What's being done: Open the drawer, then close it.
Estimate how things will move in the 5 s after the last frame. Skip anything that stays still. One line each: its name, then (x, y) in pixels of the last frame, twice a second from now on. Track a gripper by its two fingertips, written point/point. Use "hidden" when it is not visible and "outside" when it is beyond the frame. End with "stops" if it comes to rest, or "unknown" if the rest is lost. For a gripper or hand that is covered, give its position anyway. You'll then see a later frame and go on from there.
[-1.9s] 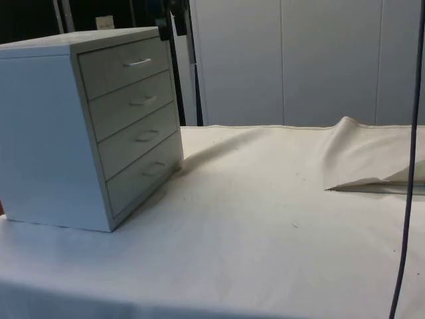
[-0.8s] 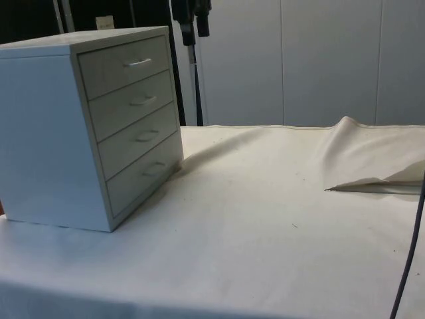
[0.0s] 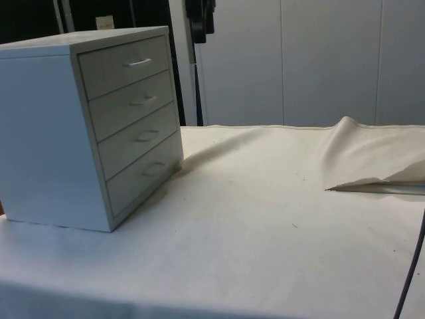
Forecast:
black robot gripper: (199, 43)/(209, 33) (200, 44)/(204, 35) (202, 45)/(201, 35) (205, 44)/(197, 35) (208, 44)/(195, 36) (211, 44)/(192, 36) (214, 44)/(190, 37) (217, 44)/(188, 38) (219, 45)/(187, 39) (222, 44)/(184, 40) (222, 45)/(181, 40)

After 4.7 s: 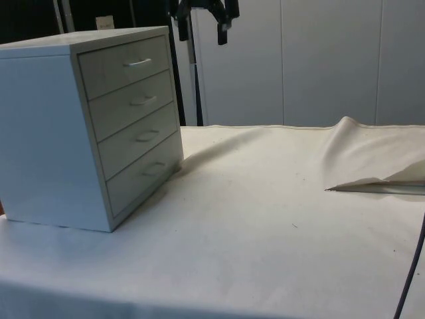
black robot gripper: (222, 44)/(183, 40) (221, 45)/(180, 41) (220, 46)/(177, 42) (217, 47)/(172, 42) (208, 48)/(163, 39) (202, 48)/(158, 35) (196, 55)/(154, 39) (190, 62)/(150, 44) (185, 70)/(146, 49) (182, 78)/(143, 54) (178, 85)/(140, 59)

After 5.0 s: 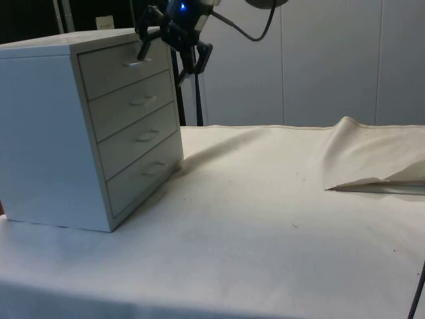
white drawer with handle: (124, 66) (124, 66) (125, 67) (126, 68) (126, 68) (126, 68) (129, 69) (134, 70) (137, 71) (141, 72) (143, 72)
black robot gripper: (178, 85)/(140, 59) (171, 84)/(139, 61) (162, 81)/(140, 64) (147, 72)/(143, 68) (147, 71)/(142, 68) (147, 71)/(142, 68) (159, 72)/(153, 68) (171, 72)/(167, 68) (180, 73)/(175, 69) (189, 74)/(184, 70) (195, 73)/(189, 70)

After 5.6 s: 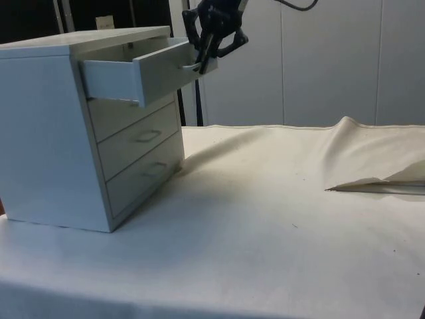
white drawer with handle: (145, 72) (153, 69) (160, 68) (161, 69) (162, 76) (163, 84) stops
black robot gripper: (201, 73)/(195, 70) (218, 66)/(212, 64) (233, 64)/(227, 62) (236, 65)/(230, 62) (247, 65)/(222, 56) (261, 67)/(214, 49) (271, 80)/(223, 63) (292, 97)/(242, 82) (301, 108)/(255, 94) (299, 112)/(262, 101) (282, 110)/(273, 107)

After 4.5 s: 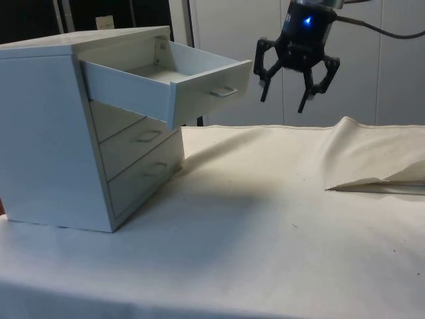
white drawer with handle: (163, 84) (163, 84) (163, 84) (163, 84) (163, 84) (162, 82) (158, 76) (157, 68) (156, 63) (157, 62) (155, 77)
black robot gripper: (299, 112)/(262, 101) (282, 110)/(273, 107) (271, 111)/(267, 110) (260, 112)/(256, 110) (246, 108)/(242, 107) (235, 101)/(231, 100) (230, 88)/(226, 87) (227, 71)/(222, 70) (225, 63)/(221, 62) stops

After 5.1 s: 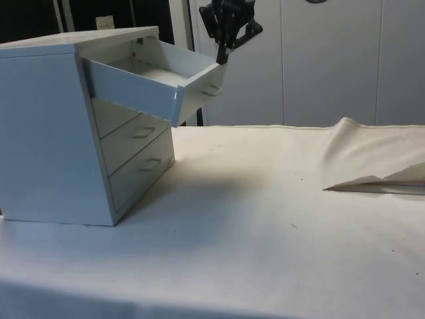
white drawer with handle: (155, 81) (155, 82) (155, 82) (155, 82) (154, 82) (152, 82) (152, 82) (152, 81) (151, 78) (148, 73) (145, 68)
black robot gripper: (222, 64)/(218, 62) (223, 64)/(219, 63) (220, 70)/(216, 69) (215, 79)/(211, 77) (212, 85)/(208, 83) (210, 85)/(206, 83) (209, 84)/(205, 82) (209, 82)/(205, 80) (206, 77)/(202, 75) (201, 66)/(197, 64) (195, 55)/(191, 53)

